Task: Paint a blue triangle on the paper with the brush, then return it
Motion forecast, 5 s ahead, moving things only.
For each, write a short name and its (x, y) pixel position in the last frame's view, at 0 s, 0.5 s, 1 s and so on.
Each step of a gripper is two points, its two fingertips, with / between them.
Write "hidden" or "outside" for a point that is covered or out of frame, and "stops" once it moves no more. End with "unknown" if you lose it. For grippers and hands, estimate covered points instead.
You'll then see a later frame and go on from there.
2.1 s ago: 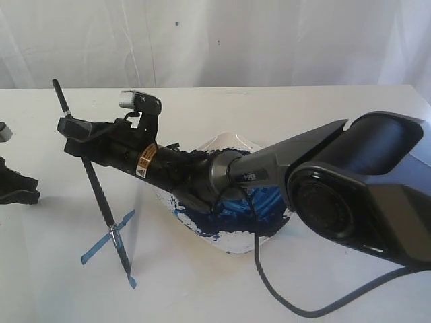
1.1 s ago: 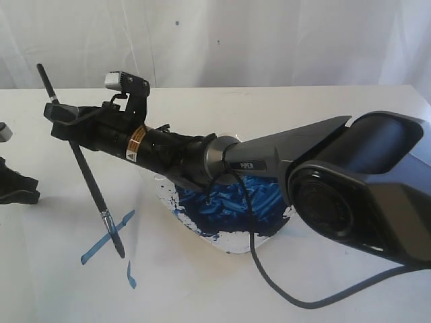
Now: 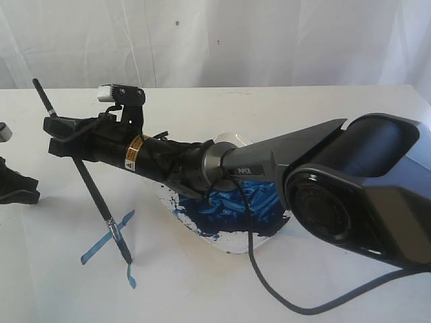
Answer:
black-handled paintbrush: (83, 172) (91, 173) (99, 175) (100, 165) (100, 153) (104, 140) (107, 134) (101, 137) (91, 145) (88, 152) (91, 152)
right gripper: (51, 147)/(46, 124) (58, 148)/(56, 126) (66, 153)/(66, 129) (64, 146)/(67, 119) (63, 135)/(68, 108) (69, 121)/(76, 96) (72, 115)/(80, 90) (66, 118)/(73, 94) (56, 125)/(59, 101) (52, 133)/(51, 110) (55, 135)/(54, 112)

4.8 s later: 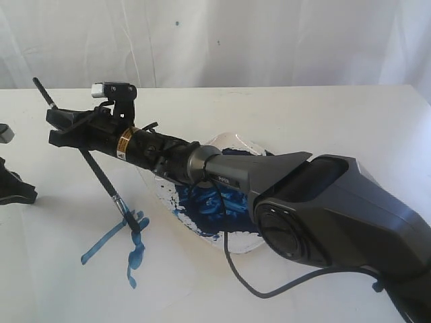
black-handled paintbrush: (87, 155) (96, 147) (106, 139) (95, 119) (74, 136) (61, 152) (43, 125) (23, 90) (3, 54) (0, 37) hidden
left gripper: (36, 199)/(34, 187) (34, 199)/(34, 187) (33, 199)/(33, 188) (32, 198)/(33, 186) (44, 207)/(46, 198) (48, 211)/(50, 203) stops
right gripper: (51, 139)/(48, 116) (62, 130)/(62, 107) (72, 122)/(75, 98) (64, 102)/(60, 76) (13, 92)/(11, 78) (0, 103)/(0, 91) outside outside outside outside outside

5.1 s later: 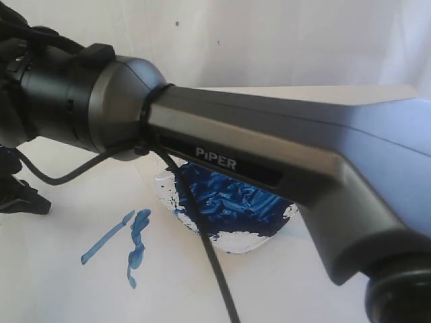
black-handled paintbrush: hidden (0, 17) (0, 6) (2, 0) (44, 26) (56, 39) (88, 82) (113, 127) (100, 161) (89, 170) (89, 171)
left gripper: (48, 211)/(50, 203) (48, 211)/(50, 203) (48, 211)/(50, 203) (48, 211)/(50, 203) (48, 211)/(50, 203) (48, 211)/(50, 203) (48, 211)/(50, 203) (48, 211)/(50, 203) (47, 211)/(49, 203) (45, 208)/(47, 200) (28, 193)/(30, 185)
right gripper: outside outside outside outside (0, 0)/(5, 0) (17, 0)/(39, 0) (52, 20)/(87, 21) (101, 69)/(121, 64) (86, 109)/(104, 99) (70, 123)/(88, 110) (65, 131)/(84, 113)

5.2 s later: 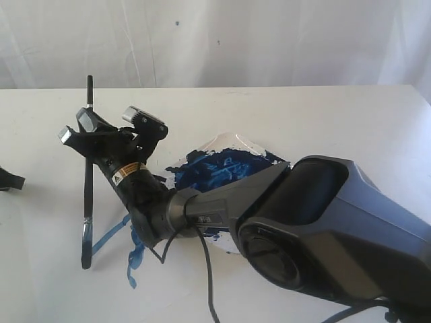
black-handled paintbrush: (89, 172) (85, 167) (81, 169) (80, 174) (78, 175) (75, 175) (81, 180) (95, 188) (111, 192) (114, 181) (112, 166)
left gripper: (21, 187)/(24, 180) (9, 198)/(13, 189) (17, 209)/(21, 201) (15, 218)/(19, 210) (14, 219)/(19, 211) (13, 221)/(18, 213) stops
right gripper: (63, 135)/(83, 114) (58, 130)/(78, 109) (49, 131)/(71, 111) (43, 140)/(65, 119) (41, 143)/(61, 120) (39, 145)/(58, 121) (41, 151)/(61, 126) (51, 162)/(73, 133) (66, 170)/(89, 136) (67, 162)/(91, 127) (65, 148)/(90, 116)

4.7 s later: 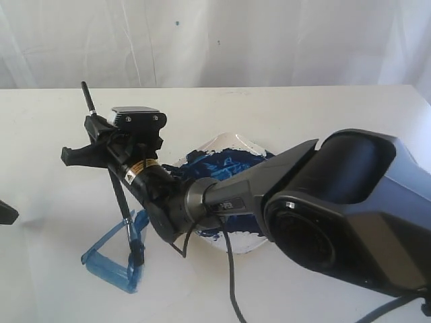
black-handled paintbrush: (112, 173) (112, 162) (116, 143) (117, 120) (109, 85) (165, 91) (221, 96) (266, 113) (277, 140) (273, 129) (276, 132)
right gripper: (64, 156)/(90, 121) (65, 143)/(91, 112) (74, 122)/(98, 95) (76, 99)/(101, 74) (63, 65)/(89, 41) (126, 55)/(158, 39) (190, 44)/(227, 38) (272, 48)/(301, 63) (301, 80)/(324, 104) (279, 74)/(308, 88) (268, 83)/(303, 92)

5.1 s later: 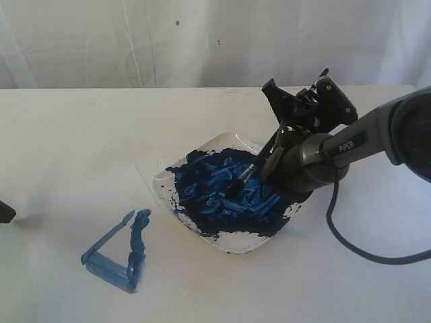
black-handled paintbrush: (277, 134) (276, 143) (274, 149) (273, 153) (274, 156) (276, 159) (276, 167) (277, 170) stops
left gripper: (9, 221)/(15, 213) (9, 221)/(15, 213) (9, 221)/(15, 213) (9, 221)/(15, 213) (9, 221)/(15, 213) (9, 221)/(15, 213) (9, 221)/(15, 213) (9, 221)/(15, 213) (9, 221)/(15, 213) (4, 199)/(9, 191) outside
right gripper: (267, 85)/(302, 94) (258, 94)/(296, 98) (254, 100)/(293, 104) (251, 107)/(292, 110) (249, 111)/(293, 115) (248, 116)/(293, 119) (247, 124)/(293, 126) (247, 127)/(294, 129) (249, 131)/(298, 134) (270, 85)/(364, 79) (313, 55)/(422, 51)

